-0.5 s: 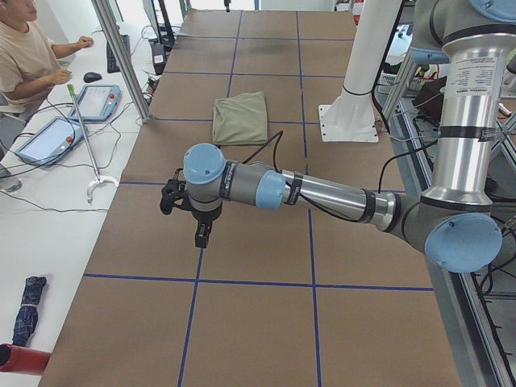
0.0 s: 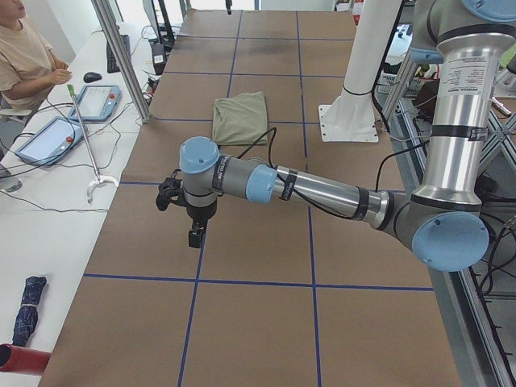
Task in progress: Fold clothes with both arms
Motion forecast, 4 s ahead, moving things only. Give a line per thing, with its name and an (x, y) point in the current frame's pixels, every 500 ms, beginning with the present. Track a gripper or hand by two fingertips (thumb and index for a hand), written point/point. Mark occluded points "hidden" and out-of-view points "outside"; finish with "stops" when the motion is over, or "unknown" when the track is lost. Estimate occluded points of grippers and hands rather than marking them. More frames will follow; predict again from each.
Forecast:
reacher tool with green handle: (90, 151) (90, 151) (90, 151) (90, 151) (90, 151) (90, 151) (87, 145) (83, 140) (80, 135)
hand on the left: (68, 71)/(71, 75) (68, 71)/(71, 75) (68, 71)/(71, 75) (67, 70)/(70, 74) (66, 70)/(69, 74) (64, 69)/(68, 73) (60, 69)/(63, 73) (55, 69)/(59, 73) (51, 69)/(55, 73)
robot's left gripper: (198, 245)/(207, 219) (200, 244)/(208, 218) (201, 237)/(209, 210) (203, 246)/(210, 219) (209, 268)/(214, 240) (206, 268)/(212, 240) (201, 270)/(209, 242) (196, 271)/(207, 245) (196, 271)/(207, 244)
robot's right gripper: (231, 16)/(232, 8) (233, 20)/(234, 13) (234, 21)/(235, 14) (236, 20)/(237, 14) (239, 21)/(240, 14) (240, 21)/(241, 14) (243, 21)/(243, 14) (249, 20)/(249, 13) (250, 19)/(250, 12)

